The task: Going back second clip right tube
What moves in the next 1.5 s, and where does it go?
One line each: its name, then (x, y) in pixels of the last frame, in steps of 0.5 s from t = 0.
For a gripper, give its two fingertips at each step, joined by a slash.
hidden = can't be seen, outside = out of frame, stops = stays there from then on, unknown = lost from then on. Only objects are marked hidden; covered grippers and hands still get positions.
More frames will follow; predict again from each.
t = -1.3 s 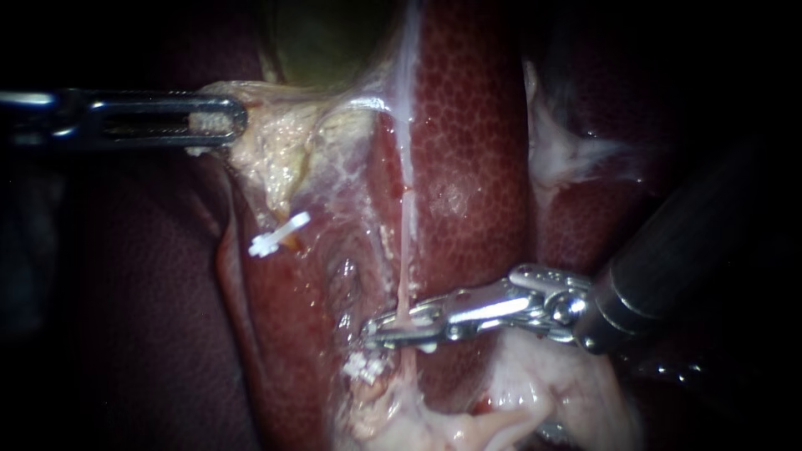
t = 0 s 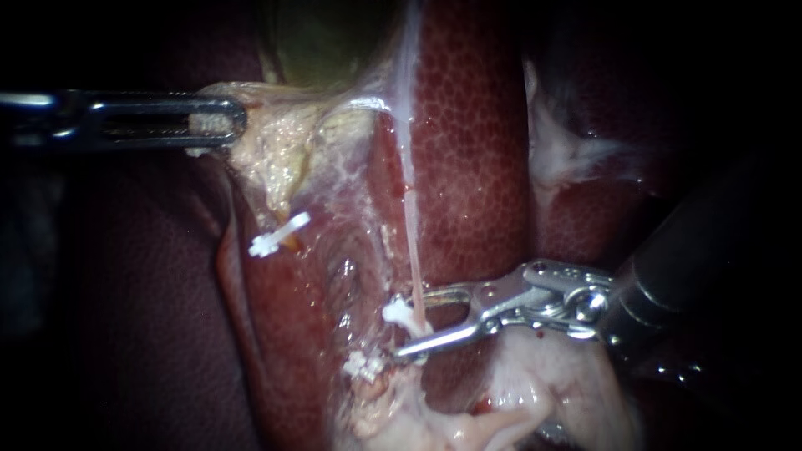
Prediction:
right gripper: (390, 301)/(392, 355) (416, 274)/(419, 335) (446, 244)/(449, 313) (482, 209)/(486, 288)

